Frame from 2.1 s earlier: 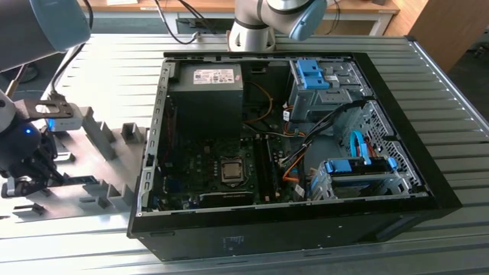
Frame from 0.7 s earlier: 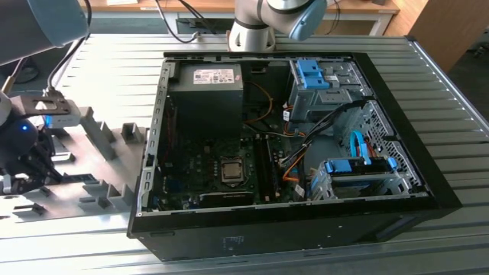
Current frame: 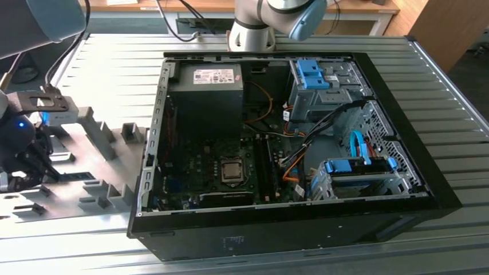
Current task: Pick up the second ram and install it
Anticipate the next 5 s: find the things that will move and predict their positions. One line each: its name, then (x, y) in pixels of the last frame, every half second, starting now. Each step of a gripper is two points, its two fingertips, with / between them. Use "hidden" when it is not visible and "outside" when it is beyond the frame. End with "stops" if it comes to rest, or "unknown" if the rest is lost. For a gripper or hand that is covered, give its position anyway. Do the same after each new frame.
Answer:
RAM stick: (53, 179) (52, 177) (51, 176) (49, 175) (48, 174) (47, 173) (45, 171) (43, 170) (41, 168) (39, 166) (37, 164)
gripper: (59, 185)/(59, 187) (58, 184)/(57, 186) (56, 183)/(56, 185) (55, 182)/(54, 184) (54, 181)/(53, 183) (52, 180)/(52, 182) (51, 179)/(50, 181) (49, 177)/(48, 179) (46, 175)/(46, 177) (44, 173)/(43, 175) (42, 172)/(41, 174)

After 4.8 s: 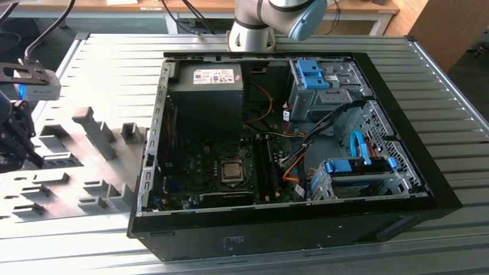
RAM stick: (38, 165) (36, 163) (34, 161) (32, 159) (30, 157) (27, 155) (25, 154) (23, 152) (21, 150) (19, 148) (16, 145)
gripper: (43, 172)/(42, 174) (41, 171)/(40, 173) (38, 169)/(38, 171) (36, 167)/(35, 169) (33, 164)/(32, 167) (31, 163)/(30, 165) (28, 161)/(27, 163) (26, 159)/(25, 161) (24, 158)/(23, 160) (22, 156)/(21, 158) (19, 154)/(18, 156)

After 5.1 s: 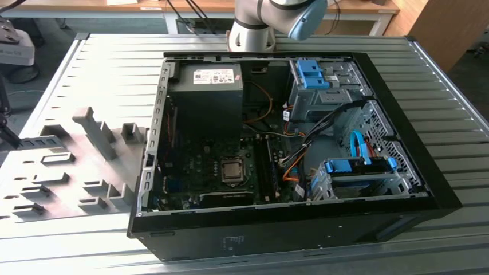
RAM stick: (15, 144) (12, 142) (10, 140) (7, 138) (4, 135) (2, 133) (0, 130) (0, 127) (0, 123) (0, 120) (0, 116)
gripper: (19, 153)/(18, 156) (16, 151)/(15, 153) (13, 149)/(12, 151) (10, 147)/(9, 149) (7, 144)/(6, 146) (4, 142)/(3, 144) (1, 139)/outside outside outside outside outside

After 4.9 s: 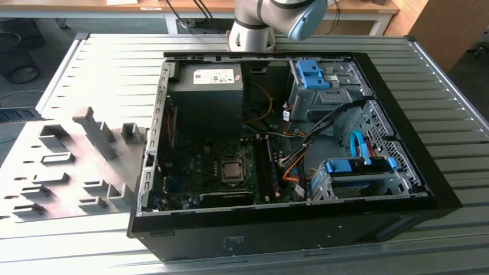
RAM stick: (0, 117) (0, 113) (0, 112) (0, 112) (0, 111) (4, 111) (15, 110) (25, 109) (34, 109) (44, 108) (53, 108)
gripper: outside outside outside outside outside (12, 120)/(11, 123) (25, 119)/(24, 121) (35, 118)/(34, 120) (44, 117)/(43, 120) (53, 117)/(52, 119) (61, 116)/(61, 118)

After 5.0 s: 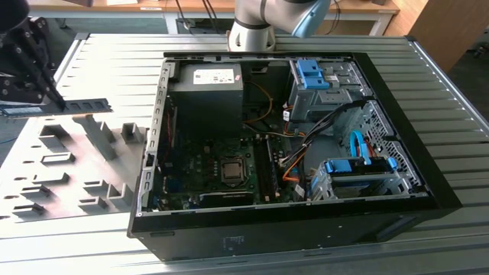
RAM stick: (53, 108) (64, 107) (74, 107) (85, 106) (97, 106) (109, 105) (120, 105) (130, 104) (140, 103) (149, 102) (159, 102)
gripper: (61, 116)/(61, 118) (72, 115)/(71, 117) (82, 114)/(81, 117) (92, 113)/(92, 116) (103, 112)/(103, 115) (114, 111)/(114, 114) (125, 110)/(125, 113) (135, 109)/(135, 111) (144, 109)/(144, 111) (153, 108)/(153, 110) (163, 107)/(162, 109)

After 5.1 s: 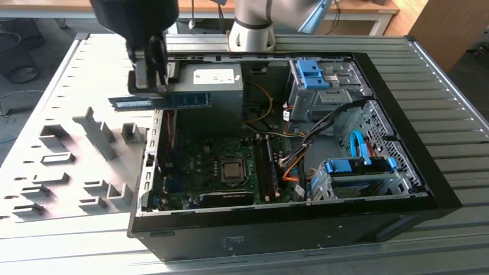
RAM stick: (160, 102) (170, 101) (179, 100) (188, 100) (198, 100) (208, 100) (218, 100) (226, 101) (230, 105) (235, 108) (240, 110)
gripper: (164, 107)/(164, 109) (174, 106)/(174, 108) (183, 105)/(183, 107) (192, 104)/(192, 106) (200, 103)/(201, 105) (209, 102)/(209, 104) (221, 102)/(221, 104) (230, 103)/(231, 105) (236, 107)/(236, 109) (237, 110)/(237, 112) (243, 112)/(243, 114)

